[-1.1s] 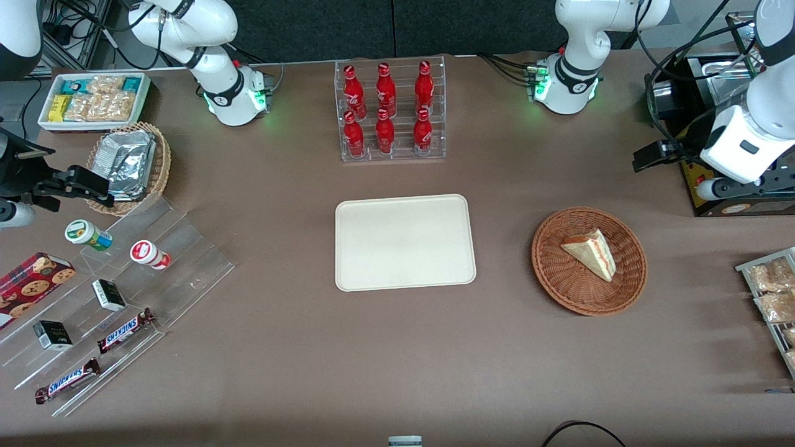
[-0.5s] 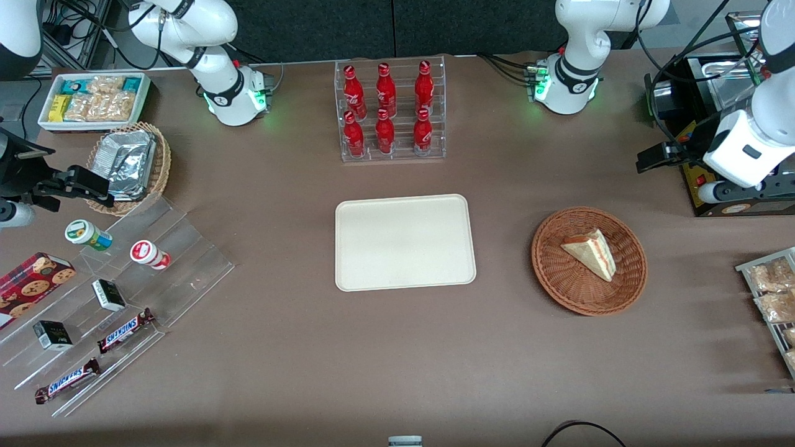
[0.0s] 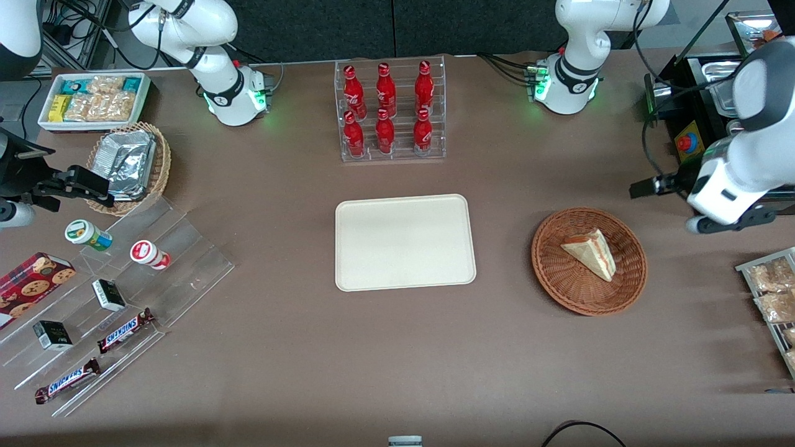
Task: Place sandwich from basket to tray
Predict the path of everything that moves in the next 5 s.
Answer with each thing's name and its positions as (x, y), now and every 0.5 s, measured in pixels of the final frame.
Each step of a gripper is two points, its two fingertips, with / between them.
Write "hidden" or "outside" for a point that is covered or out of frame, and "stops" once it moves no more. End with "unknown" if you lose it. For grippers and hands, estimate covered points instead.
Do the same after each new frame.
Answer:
triangular sandwich: (591, 253) (591, 253) (591, 253) (591, 253) (591, 253) (591, 253) (590, 253) (550, 250) (497, 246) (443, 241) (410, 235)
gripper: (632, 195)/(673, 187) (610, 231)/(641, 213) (604, 247)/(629, 223) (592, 256)/(613, 231) (583, 258)/(602, 233) (582, 244)/(591, 233) (588, 242)/(593, 237) (552, 238)/(558, 234) (491, 225)/(498, 223) (440, 220)/(447, 219) (407, 215)/(413, 214)

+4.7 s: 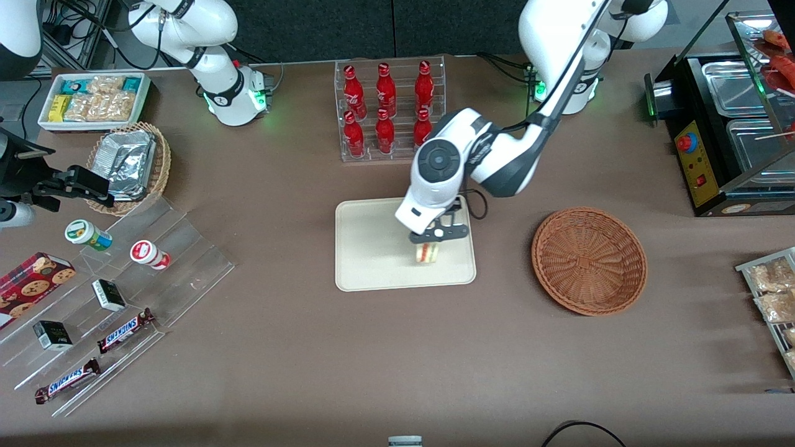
triangular sandwich: (426, 237) (403, 234) (400, 235) (401, 236) (402, 237) (402, 237) (402, 237) hidden (402, 237) stops
gripper: (427, 218)/(434, 217) (405, 218)/(411, 217) (399, 218)/(405, 217) (401, 221)/(407, 220) (401, 223)/(408, 221) (389, 225)/(416, 219) (384, 229)/(417, 222) (409, 239)/(445, 231) (472, 247)/(513, 241) (531, 245)/(575, 241) (577, 222)/(622, 220)

